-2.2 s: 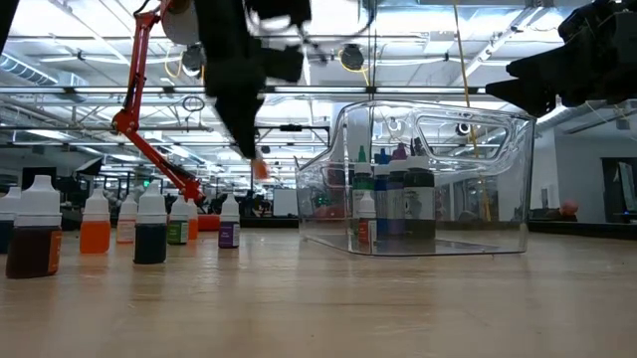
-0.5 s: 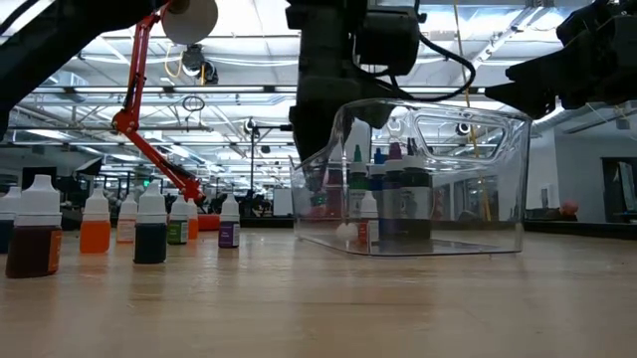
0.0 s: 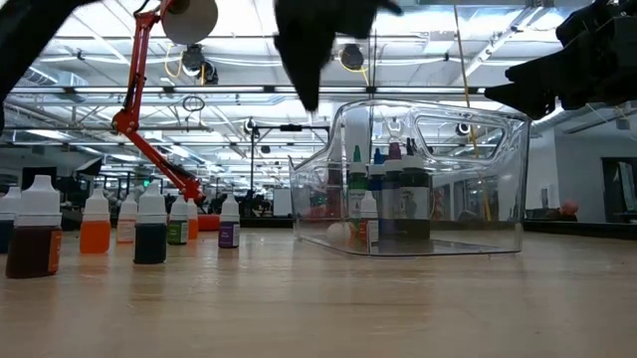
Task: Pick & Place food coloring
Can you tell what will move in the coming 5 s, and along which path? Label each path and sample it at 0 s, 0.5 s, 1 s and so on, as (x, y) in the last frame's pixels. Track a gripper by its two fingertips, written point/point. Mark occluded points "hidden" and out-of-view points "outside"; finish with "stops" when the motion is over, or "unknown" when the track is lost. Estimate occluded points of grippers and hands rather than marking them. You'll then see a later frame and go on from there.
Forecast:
small purple food coloring bottle: (229, 223) (229, 223) (229, 223) (229, 223) (229, 223) (229, 223) (229, 223) (244, 208) (310, 104) (374, 92) (419, 175)
robot's left gripper: (313, 113)/(313, 113) (251, 130)/(249, 128) (238, 182)/(226, 182) (239, 209)/(233, 211) (240, 220)/(235, 222) (244, 220)/(239, 220) (240, 221)/(236, 221) (250, 217)/(249, 218) (323, 63)/(323, 60) (388, 102)/(388, 100) (434, 184)/(435, 183)

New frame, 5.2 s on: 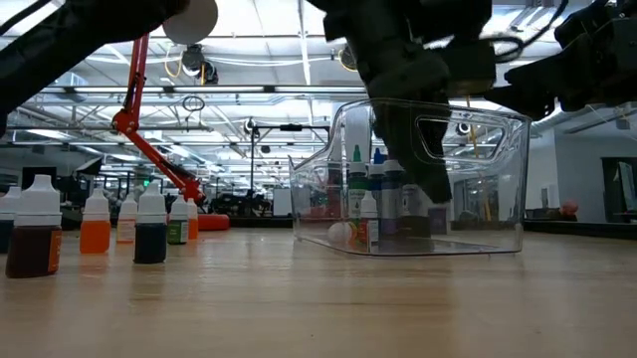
robot's left gripper: (446, 199)/(446, 199) (446, 209)/(447, 209) (442, 211)/(446, 208) (384, 137)/(386, 128) (293, 120)/(294, 122) (223, 136)/(226, 136) (202, 184)/(213, 183) (194, 206)/(206, 205) (184, 214)/(198, 213) (189, 213)/(204, 212) (188, 224)/(200, 225)

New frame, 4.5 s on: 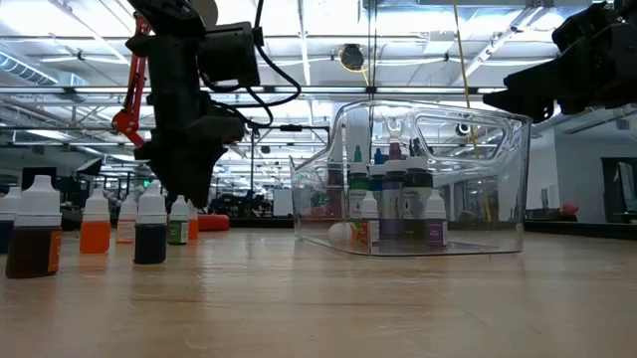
small orange food coloring bottle: (190, 221) (190, 221) (190, 221) (190, 221) (204, 201) (269, 100) (304, 122) (331, 176) (349, 209) (353, 212) (356, 216)
robot's left gripper: (189, 213)/(204, 212) (188, 224)/(200, 225) (190, 224)/(202, 225) (189, 225)/(199, 225) (199, 218)/(202, 218) (272, 90)/(275, 87) (336, 142)/(338, 140) (344, 197)/(346, 197) (357, 213)/(360, 213) stops

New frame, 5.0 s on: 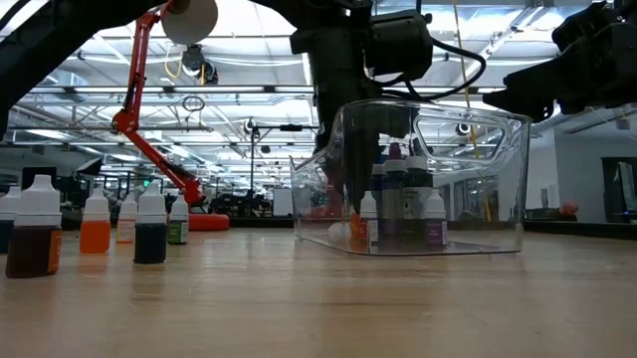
robot's left gripper: (361, 215)/(364, 215) (360, 215)/(368, 214) (360, 202)/(372, 199) (316, 131)/(324, 125) (238, 139)/(236, 144) (199, 178)/(198, 181) (131, 173)/(151, 168) (124, 196)/(145, 195) (115, 218)/(136, 220) (120, 220)/(140, 222) (121, 220)/(137, 222)

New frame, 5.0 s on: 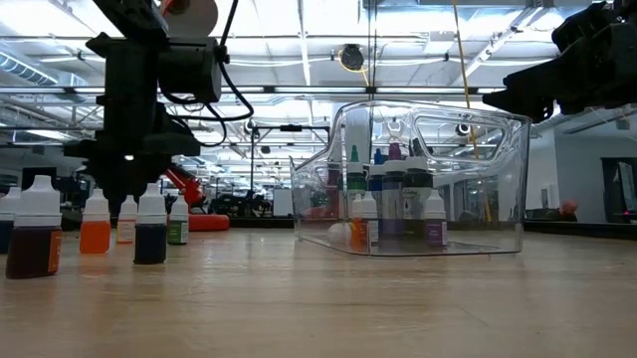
small dark blue food coloring bottle: (130, 218) (130, 218) (266, 65) (371, 71) (387, 169) (395, 200) (390, 217) stops
robot's left gripper: (121, 220)/(137, 222) (133, 218)/(138, 218) (271, 68)/(275, 63) (377, 68)/(380, 64) (395, 158)/(398, 157) (402, 191)/(405, 190) (394, 218)/(398, 218) (392, 225)/(399, 225) (390, 227)/(400, 227) (396, 199)/(407, 196) (325, 100)/(332, 93)

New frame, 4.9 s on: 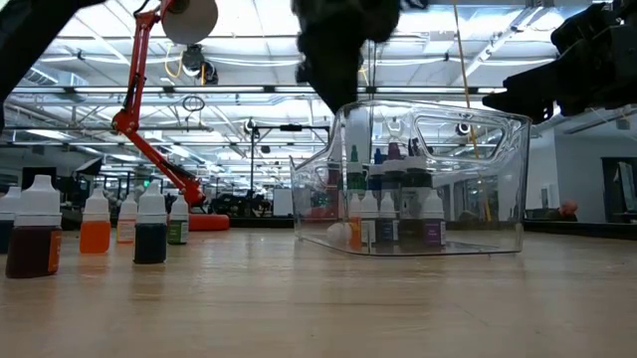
small green food coloring bottle: (178, 222) (178, 222) (178, 222) (178, 222) (178, 222) (178, 222) (178, 222) (178, 222) (177, 222) (213, 168) (294, 99)
robot's left gripper: (346, 119)/(353, 112) (239, 135)/(244, 136) (191, 190)/(200, 197) (208, 131)/(217, 129) (198, 143)/(209, 130) (194, 172)/(208, 160) (176, 216)/(188, 211) (176, 226)/(188, 225) (177, 226)/(185, 225) (184, 211)/(187, 210) (302, 69)/(305, 65)

